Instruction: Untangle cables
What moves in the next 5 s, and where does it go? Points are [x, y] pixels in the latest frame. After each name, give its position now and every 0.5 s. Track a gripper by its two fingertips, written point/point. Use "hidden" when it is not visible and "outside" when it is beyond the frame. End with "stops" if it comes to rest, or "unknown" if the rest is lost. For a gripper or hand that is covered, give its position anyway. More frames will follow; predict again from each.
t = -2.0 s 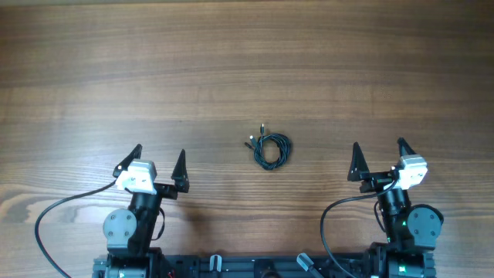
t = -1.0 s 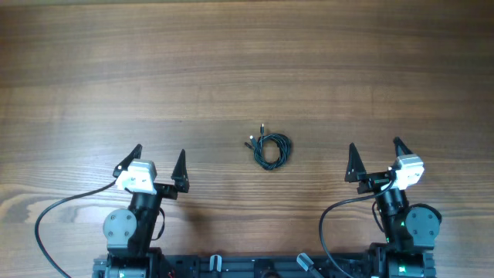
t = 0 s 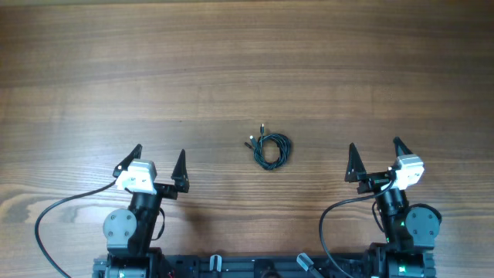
black coiled cable bundle: [271, 149] [271, 149] [271, 149] [271, 149] [271, 149] [271, 149] [271, 149] [271, 149] [272, 148] [273, 148] [263, 142]
robot's left gripper: [141, 145]/[181, 150] [139, 145]/[180, 149] [136, 138]/[178, 144] [131, 131]/[173, 136] [128, 121]/[171, 119] [148, 122]/[185, 119] [186, 120]/[216, 115] [239, 146]/[257, 142] [242, 161]/[262, 155] [250, 155]/[261, 150] [239, 149]/[240, 148]

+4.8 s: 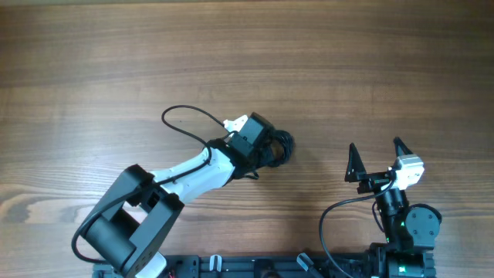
black coiled cable bundle: [273, 148] [247, 134] [236, 130] [237, 130] [234, 120] [239, 124] [244, 130] [244, 130] [245, 129] [241, 134] [243, 144]
robot's left gripper: [262, 155]/[263, 154] [225, 147]/[238, 127] [203, 104]/[233, 106] [221, 104]/[236, 120] [226, 110]/[226, 110] [219, 128]/[243, 116] [222, 116]/[230, 115] [228, 124]/[228, 124] [231, 123]/[231, 123] [225, 135]/[225, 135] [230, 144]/[230, 144]

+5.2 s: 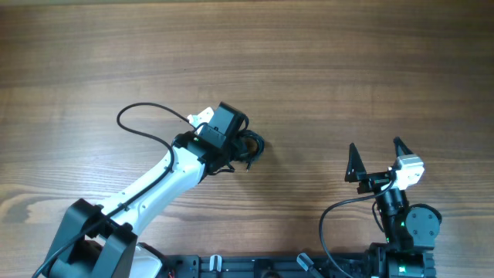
black coiled cable bundle: [245, 148] [244, 153] [244, 153] [248, 153] [237, 134] [239, 135] [243, 134] [247, 134] [251, 133] stops
robot's left gripper: [231, 147]/[231, 147] [218, 147]/[251, 135] [215, 138]/[235, 137] [233, 151]/[234, 151] [220, 138]/[220, 138] [223, 139]/[224, 139] [227, 132]/[227, 132] [235, 136]/[235, 136] [236, 137]/[236, 137] [247, 137]/[248, 137] [229, 138]/[229, 138]
robot's right gripper: [352, 145]/[393, 139] [352, 145]/[393, 139] [352, 145]/[393, 139] [352, 145]/[393, 139] [352, 144]/[392, 138] [325, 165]/[334, 161] [314, 162]/[321, 166] [258, 158]/[271, 159] [254, 148]/[262, 154] [256, 151]/[258, 153] [253, 154]/[254, 154]

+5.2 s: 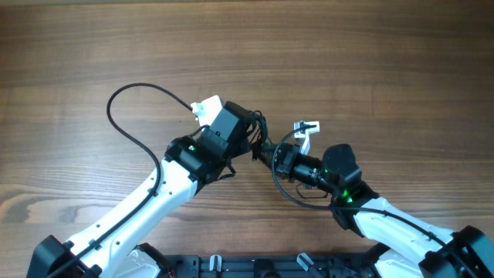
black coiled cable bundle: [252, 133] [269, 139] [277, 141] [264, 132] [264, 131] [262, 129] [262, 130] [263, 135] [276, 136] [278, 133] [269, 131]
robot's left gripper: [231, 136]/[231, 136] [251, 145]/[251, 145] [278, 170]/[278, 170] [240, 138]/[240, 138] [241, 131]/[263, 126] [253, 130]/[253, 130] [235, 119]/[236, 119] [248, 135]/[248, 135] [267, 138]/[267, 138] [276, 138]/[276, 138] [259, 124]/[260, 124]
robot's right gripper: [254, 149]/[255, 149] [266, 137]/[266, 137] [270, 132]/[275, 136] [289, 121]/[298, 130] [302, 133]/[317, 153] [306, 129]/[322, 150] [282, 139]/[296, 136] [282, 136]/[293, 136] [291, 130]/[302, 134] [342, 131]/[349, 142] [304, 138]/[310, 142]

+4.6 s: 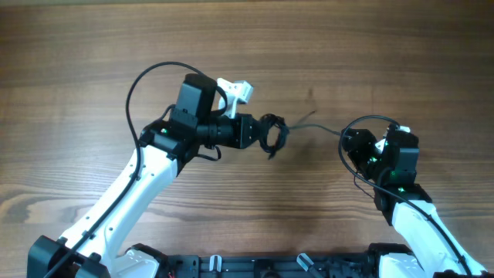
black coiled cable bundle: [278, 132] [266, 130] [274, 131] [278, 130] [278, 134] [285, 136] [280, 133] [279, 146] [286, 160] [286, 139] [282, 130]
robot's left gripper: [268, 131]/[268, 131] [260, 124]/[260, 124] [273, 127]/[273, 127] [274, 126]/[274, 126] [278, 127]/[278, 127] [278, 132]/[278, 132] [294, 144]/[294, 144] [264, 144]/[264, 144] [279, 162]/[279, 162] [254, 133]/[282, 141] [265, 128]/[266, 128]
robot's right gripper: [344, 130]/[351, 142] [293, 145]/[298, 147] [276, 151]/[279, 152] [276, 150]/[279, 152] [276, 153]/[277, 153] [286, 142]/[286, 142] [283, 137]/[286, 141] [295, 146]/[301, 132] [286, 153]/[286, 152] [292, 134]/[292, 134] [290, 133]/[296, 138]

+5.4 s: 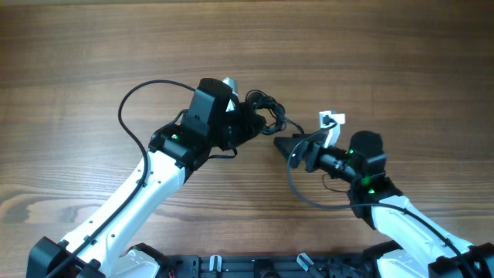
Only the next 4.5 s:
black coiled cable bundle: [266, 113] [268, 137] [266, 131] [264, 126] [257, 122] [248, 119] [240, 116] [240, 129] [246, 136] [258, 142]
robot's left gripper: [263, 121]/[263, 121] [261, 146]/[261, 146] [243, 133]/[244, 133] [245, 125]/[245, 125] [275, 126]/[276, 126] [279, 142]/[279, 142] [237, 111]/[237, 111] [224, 126]/[224, 125] [235, 132]/[236, 132] [258, 141]/[258, 141]
robot's right gripper: [275, 140]/[292, 136] [282, 127]/[286, 125] [281, 138]/[281, 138] [281, 139]/[281, 139] [279, 136]/[279, 136] [279, 132]/[287, 133] [288, 131]/[300, 139] [261, 162]/[273, 141] [256, 158]/[269, 131] [256, 153]/[268, 133]

